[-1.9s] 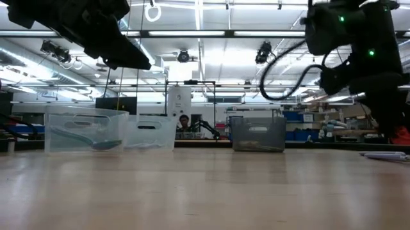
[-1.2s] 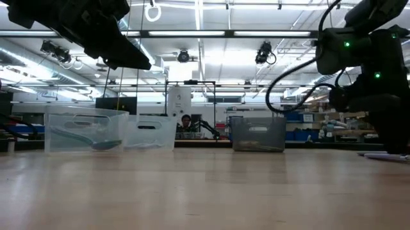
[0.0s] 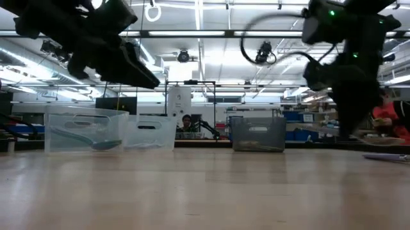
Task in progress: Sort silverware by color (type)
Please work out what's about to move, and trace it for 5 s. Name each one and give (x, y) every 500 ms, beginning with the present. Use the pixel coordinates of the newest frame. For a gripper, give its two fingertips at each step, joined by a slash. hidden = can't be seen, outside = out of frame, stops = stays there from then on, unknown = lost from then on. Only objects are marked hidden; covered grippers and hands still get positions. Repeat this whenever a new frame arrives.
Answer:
purple-handled metal spoon: (360, 136) (294, 103) (278, 96) (274, 96) (272, 97) (272, 105) (258, 104) (224, 90) (190, 76) (172, 88) (149, 103)
robot's left gripper: (158, 83)/(154, 84) (177, 66)/(173, 72) (220, 60)/(216, 74) (249, 80)/(239, 99) (250, 91)/(242, 104) (249, 97)/(247, 101) (225, 114)/(223, 117) (200, 101)/(200, 102) (179, 84)/(179, 85) (162, 97)/(163, 97) (142, 111)/(144, 111)
robot's right gripper: (347, 137)/(349, 138) (281, 103)/(282, 105) (272, 86)/(273, 90) (267, 100)/(269, 104) (262, 93)/(263, 97) (259, 94)/(260, 101) (251, 70)/(255, 83) (261, 71)/(265, 82) (265, 81)/(270, 89) (263, 85)/(267, 93) (263, 86)/(266, 93)

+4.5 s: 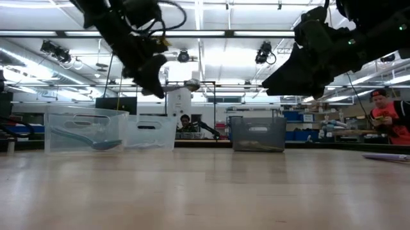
purple-handled metal spoon: (172, 88) (149, 103) (140, 108) (133, 113) (140, 105) (144, 118) (145, 137) (146, 145) stops
robot's left gripper: (162, 97)/(163, 97) (142, 111)/(144, 111) (138, 113)/(140, 113) (124, 120)/(126, 120) (140, 112)/(142, 111) (142, 130)/(145, 130) (140, 133)/(148, 133) (161, 97)/(166, 98) (162, 82)/(162, 84) (163, 80)/(162, 81) (167, 80)/(168, 81)
robot's right gripper: (263, 85)/(267, 93) (263, 86)/(266, 93) (265, 87)/(265, 88) (267, 87)/(266, 87) (266, 85)/(265, 86) (265, 82)/(264, 83) (265, 82)/(265, 86) (274, 108)/(275, 112) (305, 124)/(310, 127) (354, 140)/(360, 139) (375, 136)/(383, 136)

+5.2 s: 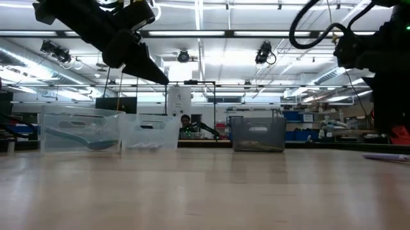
purple-handled metal spoon: (401, 158) (401, 158) (400, 158) (393, 156) (377, 152) (338, 158) (324, 159) (332, 159) (340, 159) (337, 154) (299, 134)
robot's left gripper: (167, 81)/(168, 82) (168, 80)/(169, 81) (168, 80)/(169, 81) (170, 80)/(168, 80) (173, 75)/(171, 74) (184, 85)/(184, 83) (187, 86)/(187, 83) (186, 87)/(187, 84) (184, 87)/(182, 85) (183, 84)/(180, 82) (187, 80)/(185, 80)
robot's right gripper: (379, 128)/(387, 127) (407, 140)/outside (405, 162)/outside outside (393, 160)/(394, 159) (343, 143)/(344, 144) (314, 136)/(315, 137) (340, 163)/(336, 162) (354, 165)/(352, 165) (348, 155)/(348, 155) (315, 139)/(315, 139)

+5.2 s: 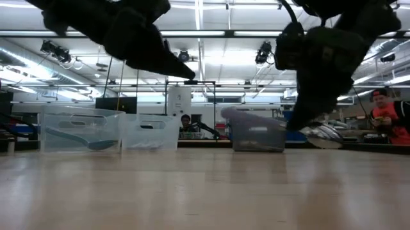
purple-handled metal spoon: (283, 127) (265, 119) (264, 122) (263, 124) (255, 122) (219, 107) (182, 92) (166, 98) (156, 110) (151, 124) (152, 139)
robot's left gripper: (192, 77)/(191, 77) (226, 91)/(228, 88) (228, 112)/(230, 111) (237, 103)/(238, 103) (227, 110)/(228, 110) (192, 92)/(193, 93) (163, 79)/(164, 80) (131, 82)/(133, 83) (130, 93)/(132, 94) (140, 116)/(141, 117) (146, 116)/(152, 124)
robot's right gripper: (294, 130)/(294, 130) (275, 122)/(275, 122) (271, 121)/(271, 121) (271, 120)/(271, 120) (265, 88)/(264, 92) (269, 83)/(272, 88) (254, 106)/(259, 108) (256, 108)/(260, 109) (253, 104)/(257, 106) stops

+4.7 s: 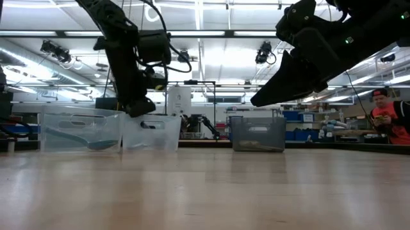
purple-handled metal spoon: (151, 130) (152, 146) stops
robot's left gripper: (140, 121)/(141, 124) (159, 107)/(164, 115) (153, 89)/(157, 91) (139, 63)/(137, 56) (118, 52)/(110, 40) (98, 50)/(87, 40) stops
robot's right gripper: (253, 101)/(257, 103) (257, 94)/(259, 99) (276, 68)/(276, 77) (305, 58)/(301, 71) (320, 46)/(314, 59) (326, 30)/(320, 43) stops

